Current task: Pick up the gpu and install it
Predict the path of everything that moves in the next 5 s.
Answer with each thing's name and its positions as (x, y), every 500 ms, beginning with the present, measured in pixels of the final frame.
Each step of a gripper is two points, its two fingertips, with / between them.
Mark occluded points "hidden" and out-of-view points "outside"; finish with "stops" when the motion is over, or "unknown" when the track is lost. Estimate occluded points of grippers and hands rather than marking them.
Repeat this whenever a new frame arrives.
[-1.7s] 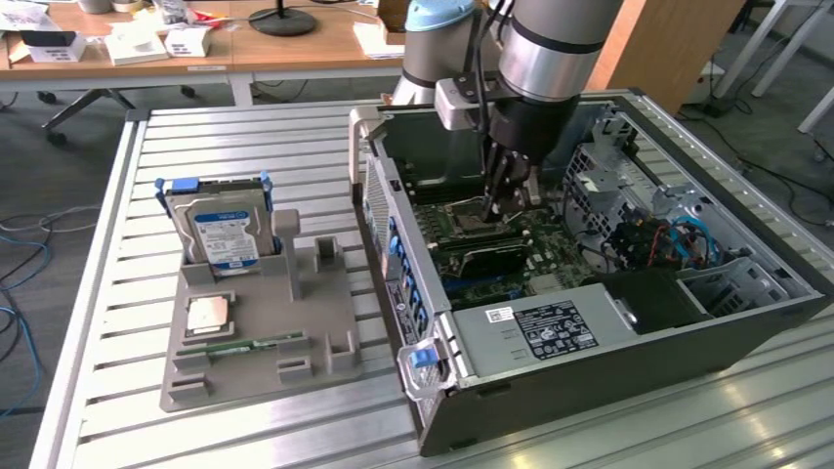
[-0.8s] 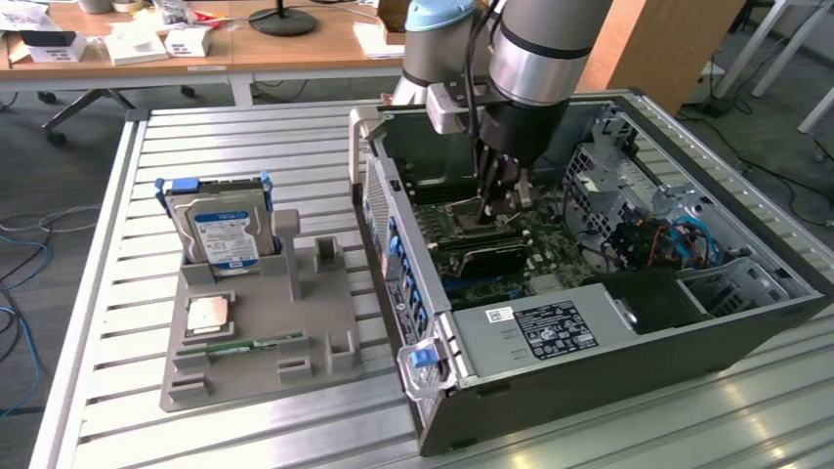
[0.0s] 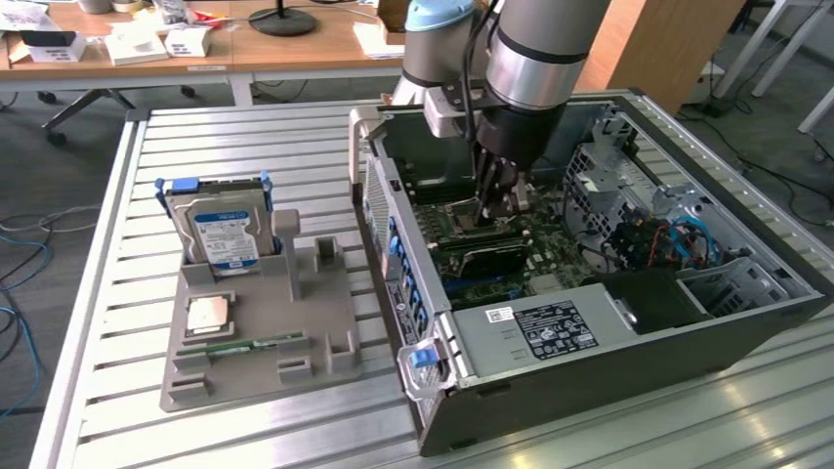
black robot gripper: (490, 224)/(487, 218) (489, 227)/(486, 220) (488, 230)/(485, 223) (487, 232)/(485, 226) (487, 234)/(484, 228) (486, 236)/(484, 231) stops

